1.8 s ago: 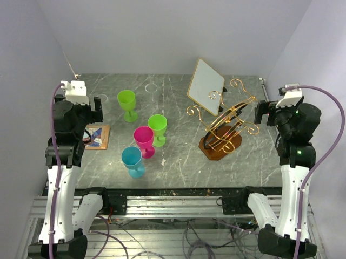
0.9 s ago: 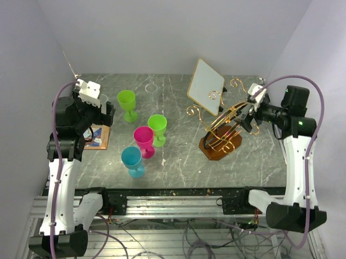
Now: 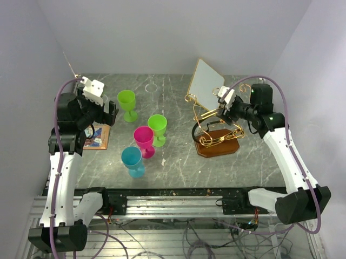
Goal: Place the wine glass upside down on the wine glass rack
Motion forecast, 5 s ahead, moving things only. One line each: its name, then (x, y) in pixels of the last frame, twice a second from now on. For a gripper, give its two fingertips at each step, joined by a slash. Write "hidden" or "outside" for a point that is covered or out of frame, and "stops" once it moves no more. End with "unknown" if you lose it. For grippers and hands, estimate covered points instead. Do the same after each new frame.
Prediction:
clear wine glass: (104, 107) (104, 107) (104, 107) (104, 107) (104, 107) (104, 107) (104, 107) (92, 89) (104, 61) (140, 50) (164, 55)
robot's left gripper: (99, 100)/(118, 109) (100, 102)/(118, 111) (90, 105)/(109, 109) (82, 96)/(98, 96) (88, 96)/(98, 96) (93, 100)/(101, 100) (98, 100)/(99, 100) (86, 87)/(86, 87) (86, 52)/(86, 52) (127, 42)/(127, 42) (147, 48)/(147, 48)
robot's right gripper: (216, 114)/(222, 103) (214, 103)/(220, 95) (211, 105)/(217, 93) (215, 108)/(223, 91) (223, 105)/(233, 88) (224, 107)/(234, 90) (224, 106)/(235, 90) (225, 97)/(238, 80) (221, 76)/(234, 65) (204, 66)/(214, 60) (183, 69)/(190, 65)

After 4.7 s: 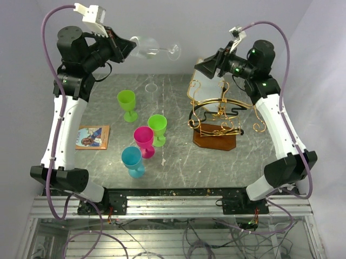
clear wine glass: (154, 49) (165, 56) (169, 58) (174, 60) (218, 50) (245, 50) (254, 60) (242, 74) (238, 84) (237, 90) (237, 95)
robot's left gripper: (136, 43)/(136, 43) (148, 49)/(148, 49) (150, 52)/(150, 52) (147, 54)/(158, 58) (133, 55)/(150, 63) (128, 61)/(146, 71) (128, 61)/(145, 71) stops
robot's right gripper: (195, 66)/(203, 60) (184, 67)/(189, 65) (186, 65)/(187, 64) (195, 63)/(196, 63) (245, 51)/(247, 51) (284, 54)/(285, 54) (283, 56)/(284, 56) (262, 63)/(263, 62) (253, 70)/(254, 69) (248, 78)/(248, 77) (250, 84)/(250, 83)

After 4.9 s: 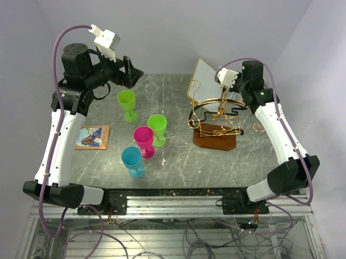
clear wine glass: (236, 94) (238, 98) (240, 99) (242, 97) (243, 94) (243, 93) (243, 95) (243, 96) (243, 97) (244, 99) (245, 100)
robot's right gripper: (248, 82)/(249, 80) (253, 86)/(254, 85) (258, 88)/(258, 87) (259, 86)/(259, 85) (257, 82)/(257, 81) (253, 83)/(254, 82) (252, 86)/(253, 84) (253, 88)/(253, 87) (252, 90)/(253, 88) (251, 93)/(252, 90) (251, 95)/(254, 90)

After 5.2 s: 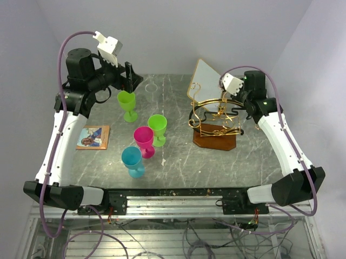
green plastic goblet: (128, 105) (128, 105) (128, 105) (127, 106) (126, 106) (117, 96) (128, 79) (154, 62) (171, 53) (175, 56) (179, 62)
robot's left gripper: (126, 69)/(143, 78) (116, 71)/(134, 78) (111, 85)/(125, 91) (115, 98)/(122, 100) (119, 98)/(120, 98) (112, 86)/(112, 86) (120, 71)/(120, 71) (140, 52)/(140, 52) (153, 48)/(153, 48) (157, 52)/(157, 52) (162, 57)/(162, 57)
robot's right gripper: (251, 96)/(255, 90) (249, 90)/(260, 78) (247, 80)/(261, 68) (244, 85)/(257, 73) (243, 88)/(256, 76) (247, 86)/(262, 75) (229, 84)/(243, 73) (209, 75)/(221, 66) (204, 72)/(214, 66) (199, 71)/(205, 66) (200, 66)/(202, 65)

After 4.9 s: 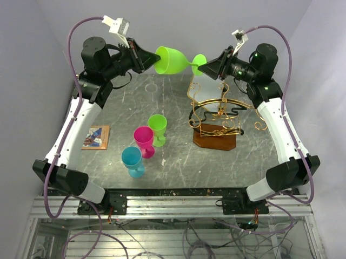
green plastic goblet: (178, 61) (183, 66) (203, 60) (219, 59) (220, 64) (217, 70) (215, 82) (213, 89) (215, 92) (216, 95) (218, 97)
robot's left gripper: (161, 57)/(161, 57) (164, 58)/(166, 59) (153, 58)/(165, 65) (142, 70)/(158, 80) (142, 76)/(158, 85) (141, 75)/(157, 85) (139, 74)/(155, 84) stops
robot's right gripper: (198, 67)/(202, 65) (203, 64)/(204, 63) (226, 58)/(227, 58) (245, 52)/(246, 51) (238, 52)/(238, 51) (225, 56)/(226, 55) (218, 67)/(218, 66) (215, 74)/(215, 73) (218, 77)/(218, 76) (220, 82)/(220, 81) (223, 83)/(223, 82)

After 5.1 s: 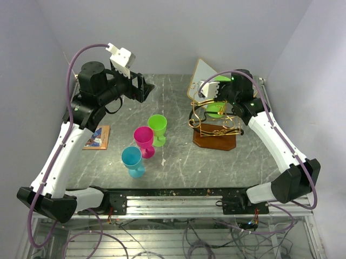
clear wine glass: (245, 102) (245, 102) (245, 102) (245, 102) (244, 101) (244, 99) (242, 96) stops
robot's right gripper: (224, 83)/(224, 82) (229, 81)/(229, 80) (231, 78)/(231, 77) (226, 78)/(227, 77) (225, 79)/(226, 78) (222, 80)/(223, 79) (218, 83)/(218, 81) (217, 83)/(219, 81) (217, 84)/(220, 80) (216, 84)/(221, 78) (209, 85)/(214, 78)

